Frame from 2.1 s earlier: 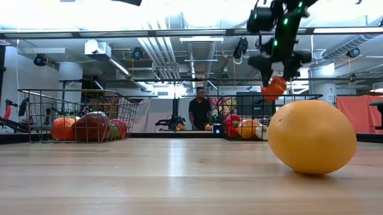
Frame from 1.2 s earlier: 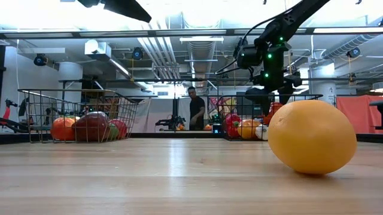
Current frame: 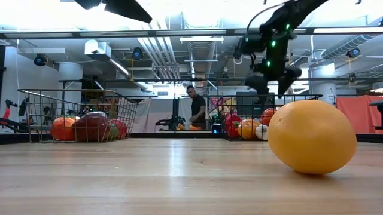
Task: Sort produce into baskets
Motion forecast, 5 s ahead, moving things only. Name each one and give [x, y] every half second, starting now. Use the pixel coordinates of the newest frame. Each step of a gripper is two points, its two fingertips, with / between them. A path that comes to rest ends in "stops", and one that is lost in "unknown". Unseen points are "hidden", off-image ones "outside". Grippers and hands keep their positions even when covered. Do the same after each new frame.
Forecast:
yellow-orange citrus fruit: [312, 137] [312, 137] [312, 137] [312, 137] [312, 137] [312, 137] [312, 137] [311, 137] [310, 137] [309, 137] [302, 136]
robot's left gripper: [151, 21]/[151, 21] [163, 1]/[163, 1] [202, 5]/[202, 5] outside [240, 29]/[240, 29] [258, 53]/[263, 50] [263, 94]/[302, 84] [274, 95]/[337, 78] [280, 124]/[348, 115] [272, 132]/[352, 124] [272, 141]/[355, 139]
robot's right gripper: [265, 104]/[280, 98] [246, 58]/[261, 64] [333, 43]/[341, 70] outside outside outside outside outside outside outside outside

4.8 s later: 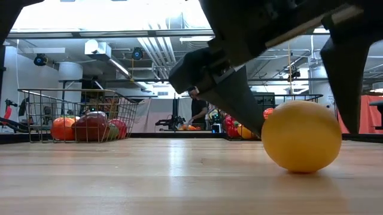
yellow-orange citrus fruit: [302, 136] [302, 136] [288, 114] [209, 35] [158, 21] [110, 51] [90, 81] [89, 101] [85, 119] [83, 127] [83, 127]
robot's left gripper: [270, 133]/[353, 126] [270, 153]/[353, 158] [272, 137]/[325, 141] [200, 37]/[219, 37] [168, 20]/[175, 25] [105, 58]/[111, 64] [81, 89]/[91, 91] [82, 101]/[90, 106] [80, 102]/[90, 110] [97, 85]/[108, 90] [135, 24]/[136, 12]
robot's right gripper: outside outside outside outside [317, 62]/[292, 88] [255, 36]/[248, 60] [238, 59]/[240, 70] [237, 59]/[240, 70] [238, 59]/[240, 70] [230, 58]/[231, 68] [218, 65]/[224, 69]

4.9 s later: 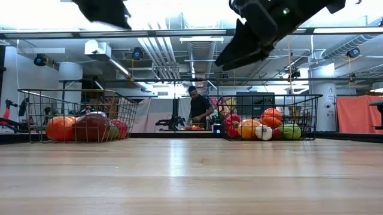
robot's left gripper: [132, 34]/[132, 24] [152, 12]/outside [126, 25]/[122, 10] [113, 47]/[108, 34] [94, 26]/[87, 10] [97, 39]/[91, 26] [97, 43]/[92, 30] [98, 46]/[92, 34] stops
robot's right gripper: [217, 63]/[224, 68] [215, 41]/[215, 51] [254, 26]/[247, 41] [289, 30]/[277, 48] [293, 23]/[281, 41] [304, 7]/[288, 27] outside/[299, 18] outside/[304, 17] [318, 20]/[298, 45] stops

